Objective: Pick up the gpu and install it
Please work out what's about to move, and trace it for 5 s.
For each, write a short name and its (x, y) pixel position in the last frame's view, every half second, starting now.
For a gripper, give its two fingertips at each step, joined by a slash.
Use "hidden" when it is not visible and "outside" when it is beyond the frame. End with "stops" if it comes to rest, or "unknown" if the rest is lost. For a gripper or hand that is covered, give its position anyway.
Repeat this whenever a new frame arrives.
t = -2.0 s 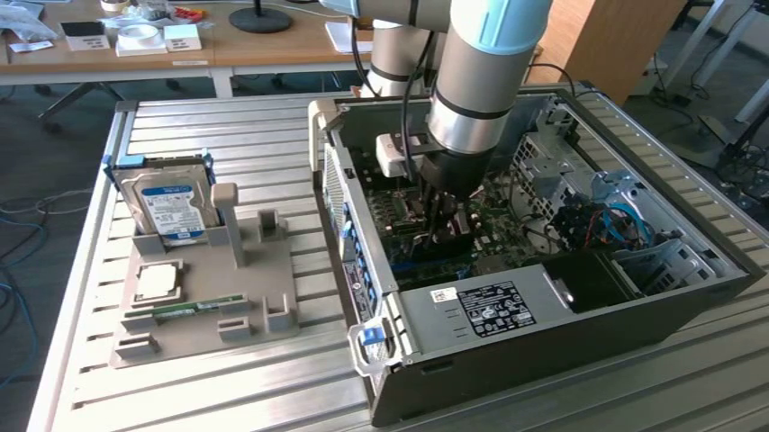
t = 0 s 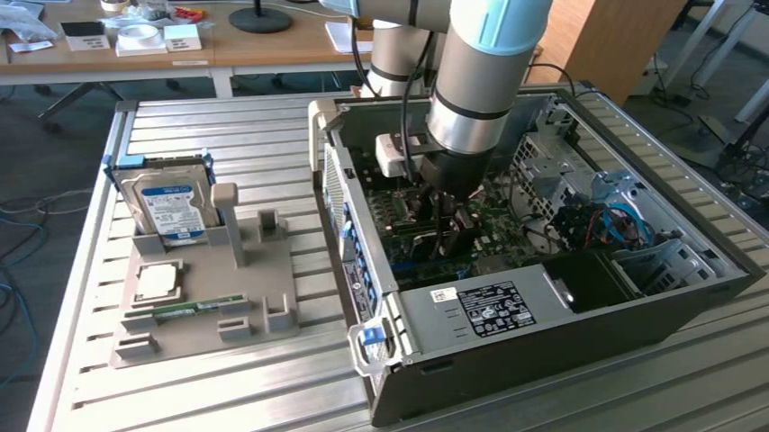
gripper: (423, 220)/(438, 255) (423, 219)/(438, 255) (423, 218)/(438, 255) (424, 215)/(440, 251) (425, 211)/(441, 247) (426, 207)/(442, 244) (427, 203)/(443, 239) stops

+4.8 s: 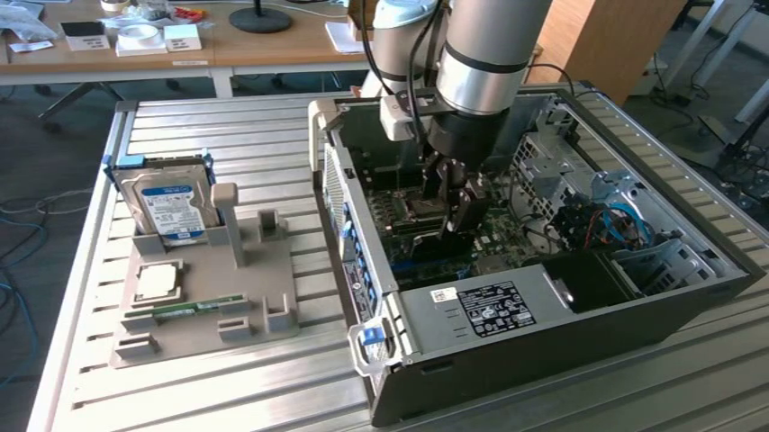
gripper: (429, 197)/(445, 234) (429, 197)/(445, 234) (430, 202)/(443, 231) (432, 209)/(440, 226) (434, 214)/(437, 221) stops

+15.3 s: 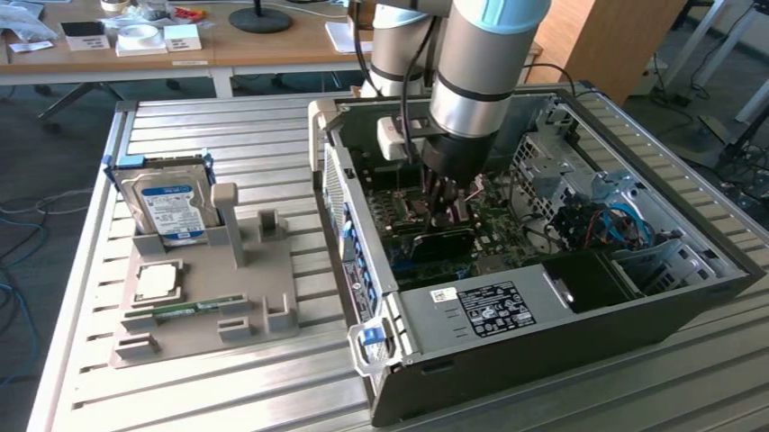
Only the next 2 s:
gripper: (431, 227)/(431, 227) (433, 222)/(433, 222) (435, 214)/(435, 215) (437, 207)/(437, 207) (439, 202)/(439, 202)

